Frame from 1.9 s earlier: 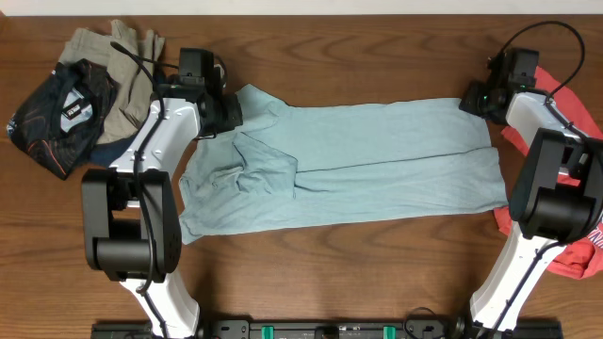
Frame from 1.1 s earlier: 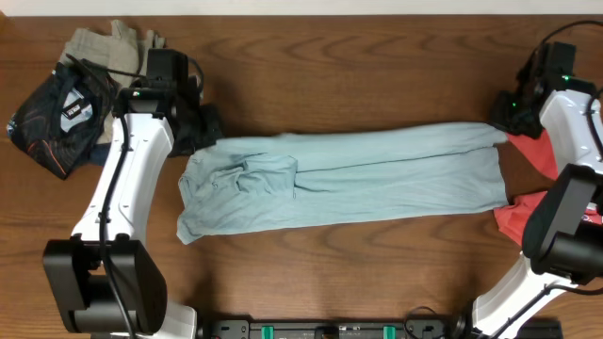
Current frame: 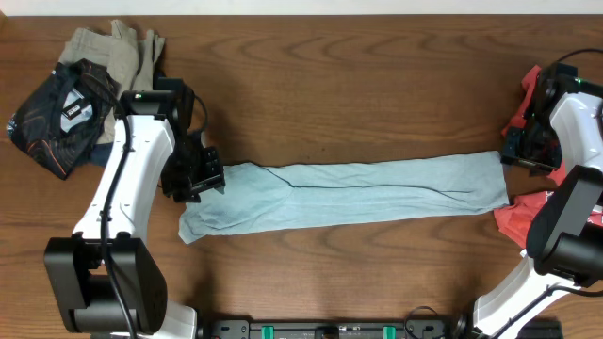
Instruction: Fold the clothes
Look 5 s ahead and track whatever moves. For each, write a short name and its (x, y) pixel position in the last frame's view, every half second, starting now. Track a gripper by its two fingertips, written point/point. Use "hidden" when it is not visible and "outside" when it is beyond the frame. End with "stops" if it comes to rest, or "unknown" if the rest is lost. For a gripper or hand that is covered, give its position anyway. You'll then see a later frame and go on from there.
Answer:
light blue t-shirt: (339, 195) (339, 195) (341, 194) (344, 192) (346, 190) (331, 194) (331, 193) (331, 193) (331, 193) (332, 193) (290, 187)
robot's left gripper: (203, 197)/(223, 190) (204, 176)/(226, 168) (205, 178)/(227, 170) (205, 178)/(227, 170) (205, 178)/(227, 170) (205, 178)/(227, 170) (205, 178)/(227, 170) (202, 180)/(231, 169) (207, 202)/(238, 191) (242, 203)/(246, 201) (179, 179)/(181, 178)
robot's right gripper: (508, 167)/(529, 173) (497, 172)/(527, 179) (474, 183)/(499, 189) (508, 171)/(508, 171) (473, 158)/(473, 158) (409, 167)/(410, 167) (375, 180)/(396, 171) (372, 177)/(396, 167) (371, 176)/(395, 165) (372, 173)/(396, 163) (407, 161)/(437, 156)

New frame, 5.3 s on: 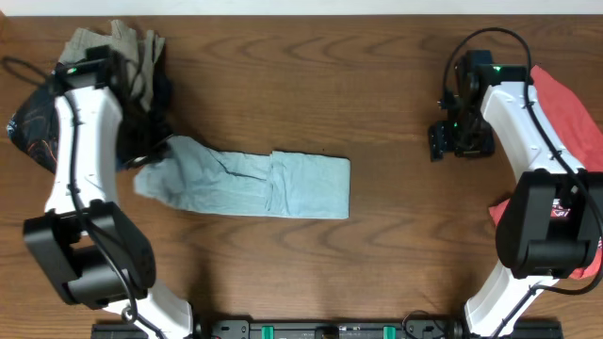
light blue t-shirt: (247, 181) (281, 183) (285, 185) (288, 186) (290, 186) (292, 185) (297, 184) (297, 184) (297, 184) (298, 184) (308, 186)
robot's left gripper: (173, 153)/(174, 152) (285, 159)/(287, 159) (308, 173)/(310, 173) (287, 174)/(288, 173) (310, 170)/(311, 170) (320, 171)/(322, 171) (324, 168)/(351, 171) (248, 131)/(275, 124) (240, 122)/(265, 114) (253, 151)/(278, 145) (250, 179)/(261, 177)
robot's right gripper: (433, 158)/(464, 157) (434, 158)/(466, 157) (434, 159)/(466, 158) (434, 159)/(466, 158) (434, 159)/(466, 158) (433, 159)/(466, 158) (432, 158)/(466, 158) (385, 153)/(407, 151) (302, 178)/(315, 163) (296, 210)/(309, 194) (340, 214)/(360, 198)

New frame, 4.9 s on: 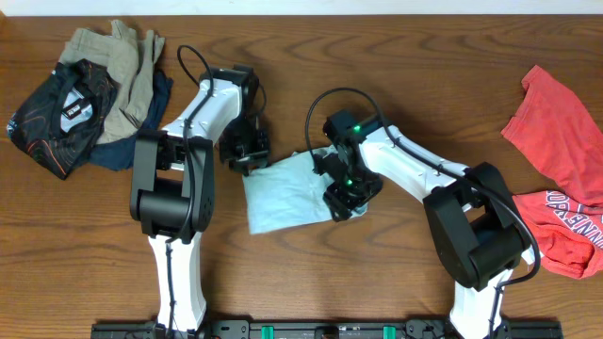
light blue t-shirt: (303, 189) (330, 168) (332, 166) (333, 166) (323, 175) (315, 185) (313, 191) (311, 196) (311, 196) (300, 187) (226, 134)
robot's left gripper: (250, 172)/(264, 170) (253, 198)/(255, 197) (254, 148)/(271, 144) (270, 155)/(297, 154) (287, 183)/(290, 183) (274, 224)/(282, 223) (256, 161)/(295, 157) (272, 159)/(309, 159) (297, 162)/(312, 163) (303, 161)/(304, 161) (203, 92)/(204, 92)
robot's right gripper: (335, 219)/(354, 204) (363, 173)/(389, 158) (375, 156)/(405, 139) (376, 154)/(408, 141) (377, 157)/(409, 145) (393, 156)/(427, 143) (397, 156)/(431, 144) (397, 157)/(432, 144) (397, 157)/(432, 144) (400, 157)/(435, 145) (404, 157)/(439, 146)

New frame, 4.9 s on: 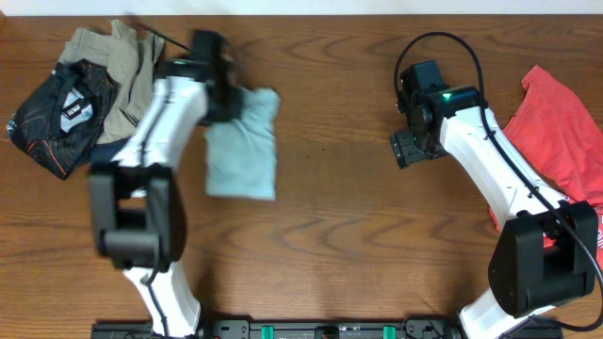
light blue t-shirt: (243, 144) (158, 96) (107, 75) (99, 85) (100, 92) stops
robot's left gripper: (224, 108)/(226, 108) (117, 56)/(118, 56) (38, 40)/(40, 40) outside/(36, 45) (91, 71)/(132, 53) (196, 140)/(239, 133) (188, 192)/(233, 184) (182, 204)/(229, 197) (163, 207)/(216, 204) stops
robot's right gripper: (404, 157)/(439, 146) (403, 156)/(440, 147) (403, 156)/(440, 149) (403, 156)/(441, 149) (379, 133)/(423, 127) (397, 126)/(440, 129) (413, 171)/(457, 180) (406, 182)/(452, 187) (422, 202)/(472, 206) (425, 205)/(476, 208) (427, 205)/(478, 208)

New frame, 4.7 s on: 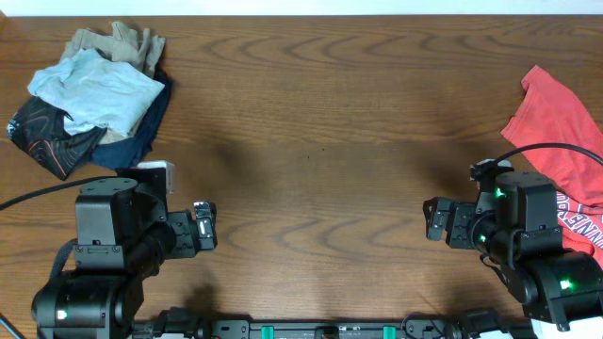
robot's left gripper: (161, 209)/(215, 207) (161, 209)/(215, 207) (161, 209)/(215, 207) (161, 209)/(215, 207) (161, 209)/(215, 207) (161, 209)/(215, 207) (161, 209)/(215, 207) (142, 233)/(201, 232) (137, 239)/(195, 237) (152, 194)/(204, 192) (163, 193)/(214, 193)
robot's right gripper: (425, 205)/(476, 208) (433, 208)/(485, 211) (463, 219)/(521, 221) (446, 185)/(501, 183) (433, 191)/(485, 186) stops

